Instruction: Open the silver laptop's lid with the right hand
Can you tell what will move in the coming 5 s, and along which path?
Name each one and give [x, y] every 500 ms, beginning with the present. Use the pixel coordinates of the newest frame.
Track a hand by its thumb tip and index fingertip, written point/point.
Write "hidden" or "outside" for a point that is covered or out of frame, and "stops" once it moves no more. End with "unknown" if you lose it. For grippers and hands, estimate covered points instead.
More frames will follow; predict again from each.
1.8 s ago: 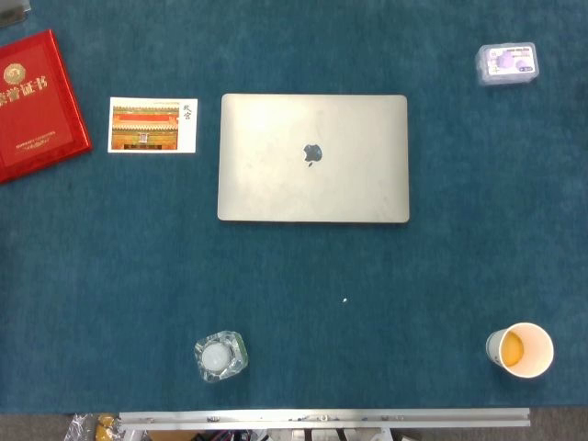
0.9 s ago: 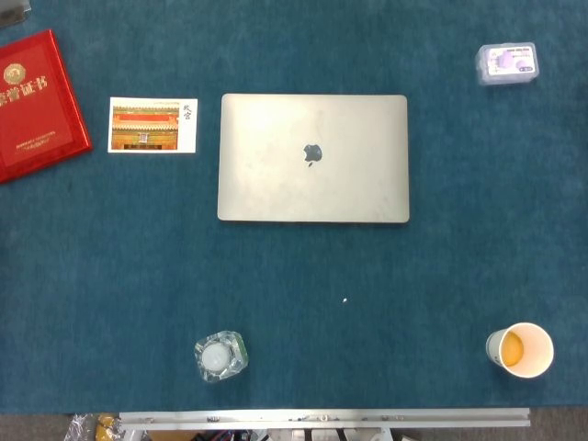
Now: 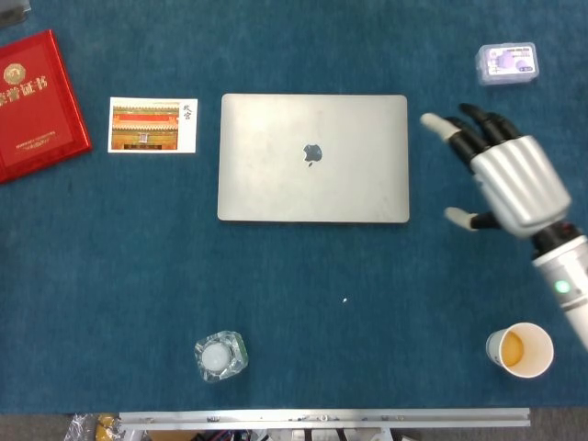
silver laptop: [313, 158] [313, 158] [313, 158] [313, 158] [313, 158] [313, 158] [313, 155] [311, 147] [309, 140] [310, 135] [318, 130]
right robot hand: [448, 212]/[424, 118] [386, 228]/[354, 144] [342, 236]/[298, 160] [328, 233]/[285, 161] [316, 228]/[274, 158] [310, 225]/[268, 157] [307, 221]/[268, 154] [304, 210]/[267, 150] [300, 196]/[263, 141] [302, 181]/[263, 124] [313, 162]/[274, 102]

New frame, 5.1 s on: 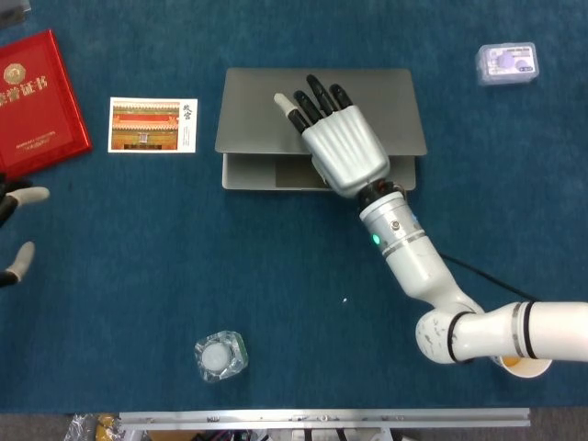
silver laptop: [320, 129] [320, 125] [321, 123] [319, 122] [319, 122] [319, 122] [317, 121] [318, 121] [318, 119] [319, 108] [319, 94]
right robot hand: [315, 158]/[277, 97] [315, 148]/[277, 86] [316, 145]/[277, 83] [314, 144]/[275, 82] [313, 144]/[274, 82] [312, 145]/[273, 82] [312, 143]/[272, 80] [326, 112]/[286, 44] [346, 70]/[318, 7] [363, 43]/[341, 0] [379, 17]/[360, 0]
left robot hand: [29, 245]/[46, 193] [72, 248]/[94, 200] [126, 245]/[154, 201] [166, 239]/[198, 198] [193, 234]/[227, 197] [215, 224]/[249, 189] [221, 220]/[253, 188] stops

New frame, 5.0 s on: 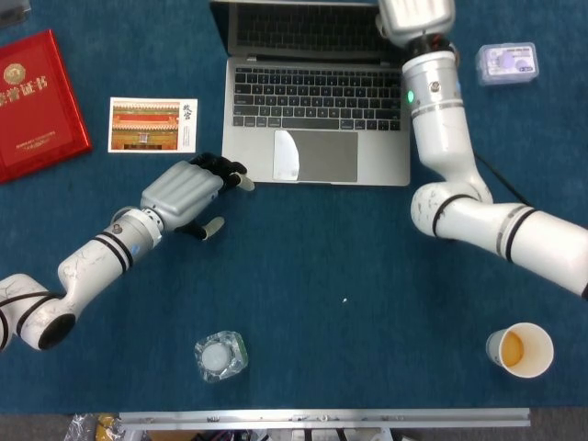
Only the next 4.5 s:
right robot hand: [379, 17]/[360, 0] [400, 0]/[379, 0] [418, 0]/[396, 0] [411, 2]/[391, 0] [387, 13]/[377, 0] [444, 35]/[443, 0] [545, 91]/[550, 3] outside outside outside
left robot hand: [221, 220]/[252, 187] [220, 219]/[251, 186] [219, 218]/[249, 186] [216, 215]/[246, 182] [204, 202]/[233, 164] [163, 174]/[187, 129] [86, 163]/[100, 109] outside outside outside

